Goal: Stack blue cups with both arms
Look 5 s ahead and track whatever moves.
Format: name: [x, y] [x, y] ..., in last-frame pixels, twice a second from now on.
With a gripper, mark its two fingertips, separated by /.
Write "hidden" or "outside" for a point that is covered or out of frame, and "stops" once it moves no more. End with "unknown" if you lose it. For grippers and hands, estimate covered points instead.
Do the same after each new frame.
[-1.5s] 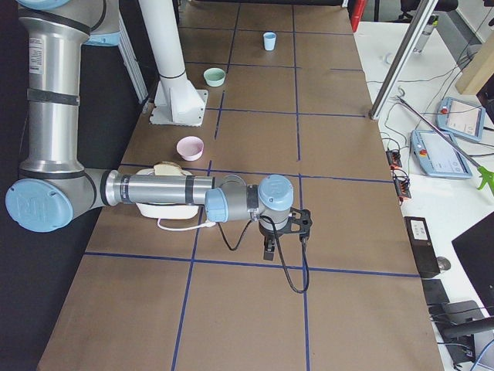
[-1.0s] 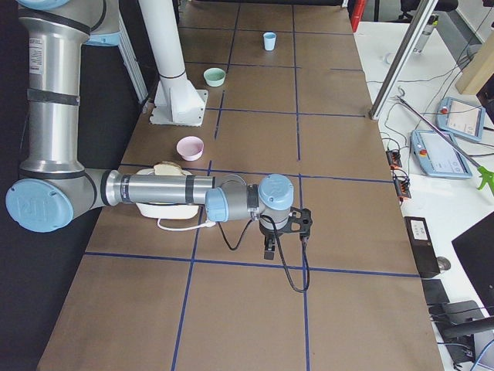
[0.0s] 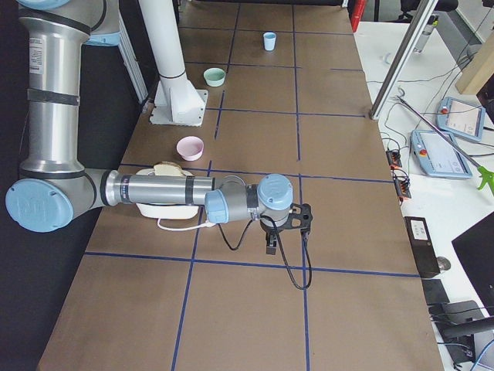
light blue cup: [269, 41] [269, 41] [269, 41] [269, 41] [269, 41] [272, 47] [277, 58] [282, 68] [284, 84] [283, 103] [283, 106]
robot's left gripper: outside outside [275, 7]/[273, 13] [271, 23]/[270, 29] [266, 31]/[266, 37] [266, 35]/[266, 40] [270, 40]/[270, 40] [281, 58]/[281, 58] [283, 84]/[283, 85] [280, 100]/[280, 100] [279, 102]/[279, 103]
robot's right gripper: [273, 222]/[271, 248] [273, 217]/[273, 243] [271, 215]/[272, 240] [270, 214]/[271, 239] [270, 214]/[271, 239] stops

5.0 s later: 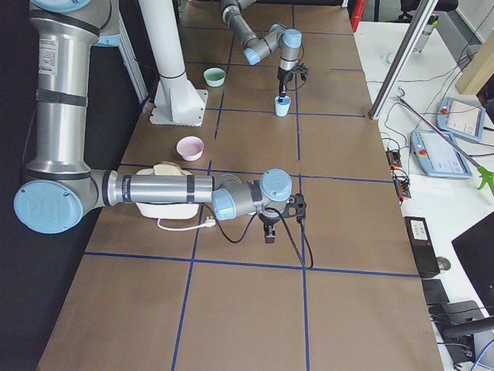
light blue cup: [252, 203] [252, 203] [252, 203] [252, 203] [252, 201] [258, 187] [271, 156] [285, 113] [283, 91] stops
robot's left gripper: [279, 102]/[279, 103] [284, 95]/[286, 101] [285, 89]/[287, 96] [285, 88]/[287, 96] [283, 86]/[285, 93] [288, 80]/[290, 87] [293, 62]/[295, 68] [290, 45]/[291, 51] stops
robot's right gripper: [266, 213]/[268, 237] [266, 205]/[268, 228] [262, 198]/[263, 220] [254, 199]/[256, 220] [251, 200]/[252, 218] [252, 203]/[252, 207] [275, 162]/[275, 163] [284, 114]/[284, 114] [281, 95]/[281, 96] stops

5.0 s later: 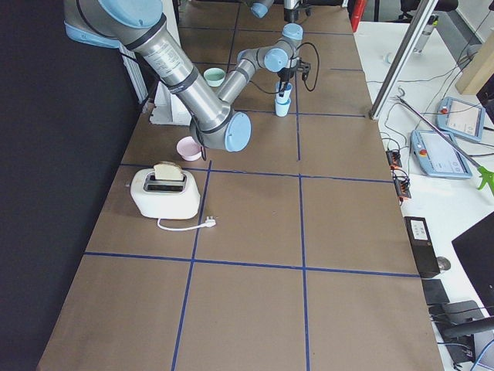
light blue cup: [283, 93] [283, 98] [283, 103] stops
robot's left gripper: [289, 42]/[290, 48] [289, 42]/[290, 47] [288, 41]/[289, 47] [292, 28]/[289, 35] [295, 3]/[291, 10] outside outside outside stops
robot's right gripper: [281, 96]/[281, 97] [281, 97]/[281, 98] [284, 93]/[282, 102] [290, 117]/[290, 134] [294, 174]/[299, 194] [297, 207]/[301, 231] [298, 227]/[302, 252] [302, 227]/[307, 252] [298, 223]/[305, 248] [292, 224]/[301, 249] [291, 220]/[299, 246]

